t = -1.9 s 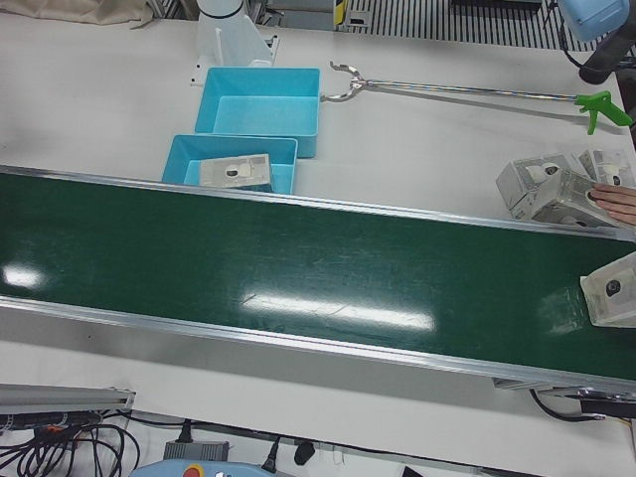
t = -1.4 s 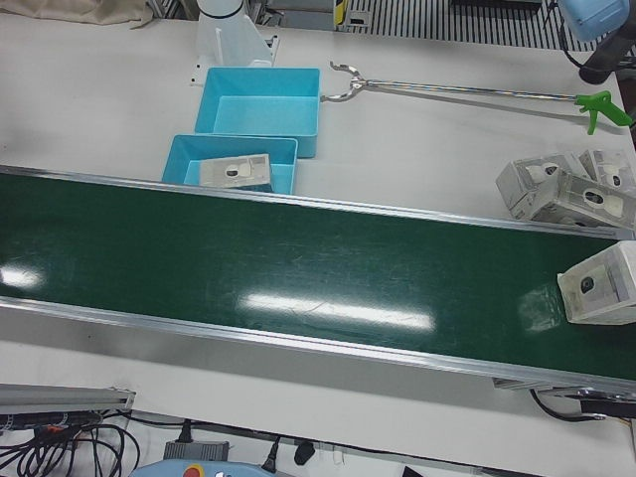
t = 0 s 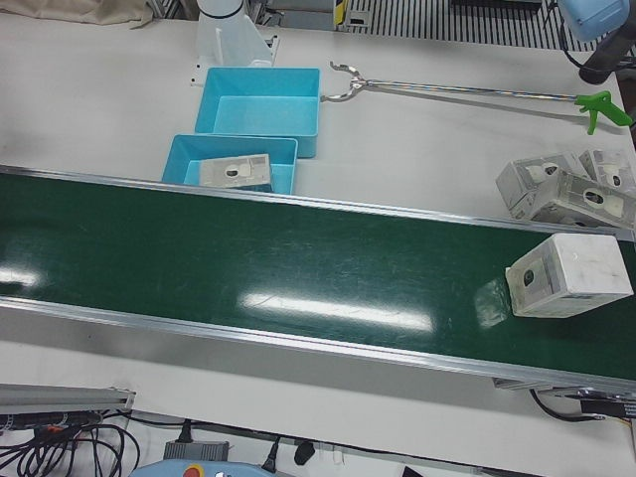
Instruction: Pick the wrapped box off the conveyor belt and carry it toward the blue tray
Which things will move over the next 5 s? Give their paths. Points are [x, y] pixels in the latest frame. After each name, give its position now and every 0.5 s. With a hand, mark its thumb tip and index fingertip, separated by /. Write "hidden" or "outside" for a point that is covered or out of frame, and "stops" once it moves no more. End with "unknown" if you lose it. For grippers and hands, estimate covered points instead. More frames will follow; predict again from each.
white plastic-wrapped box: [567, 275] [545, 273] [523, 270] [500, 267] [484, 265] [465, 264] [445, 261] [425, 259] [404, 256] [382, 254] [360, 251]

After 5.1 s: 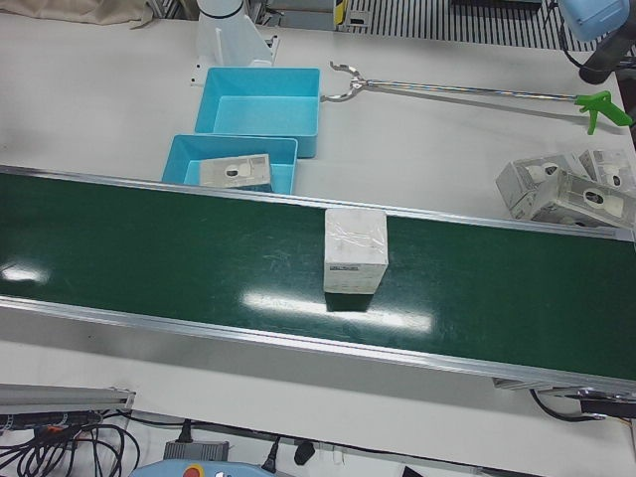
white plastic-wrapped box: [355, 250] [335, 248] [316, 246] [296, 244] [274, 242] [252, 239] [231, 237] [214, 235] [195, 233] [175, 231] [155, 228]

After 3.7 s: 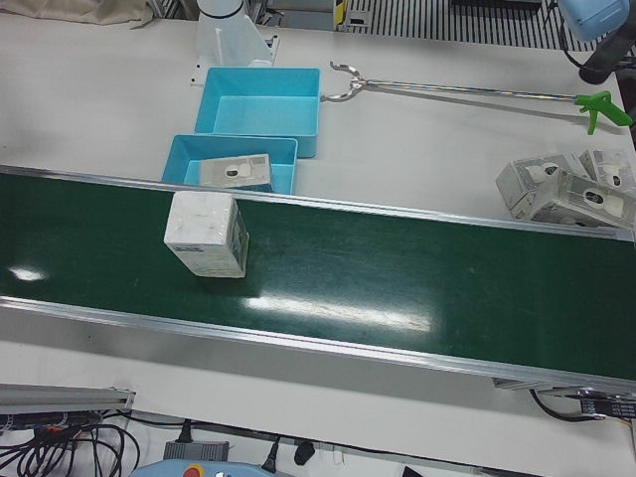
white plastic-wrapped box: [207, 235] [187, 232] [166, 230] [147, 227] [127, 225] [111, 223] [96, 221] [76, 218] [61, 212] [56, 201] [50, 189]
five-fingered robot hand: outside outside outside [15, 175]/[0, 252] [20, 173]/[2, 258] [28, 175]/[7, 258] [37, 180]/[15, 255] [41, 177]/[18, 259] [43, 172]/[21, 252] [41, 162]/[21, 226] [39, 151]/[22, 201]

